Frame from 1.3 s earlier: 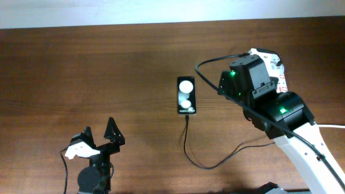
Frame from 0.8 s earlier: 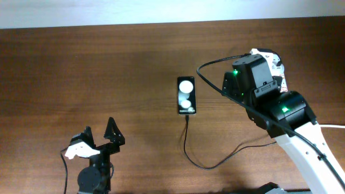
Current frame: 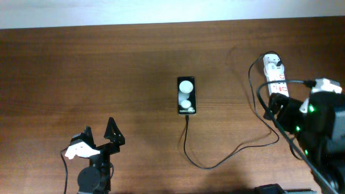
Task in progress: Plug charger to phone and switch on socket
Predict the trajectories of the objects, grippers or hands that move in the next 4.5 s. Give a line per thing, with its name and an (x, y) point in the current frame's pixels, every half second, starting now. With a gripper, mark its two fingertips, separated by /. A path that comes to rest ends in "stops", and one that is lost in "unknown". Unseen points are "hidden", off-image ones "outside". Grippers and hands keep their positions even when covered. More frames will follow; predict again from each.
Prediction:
robot's right gripper: (273, 96)/(308, 108) (258, 107)/(285, 113) (256, 111)/(281, 114) (251, 113)/(276, 113) (240, 115)/(268, 112) (236, 119)/(264, 114) stops

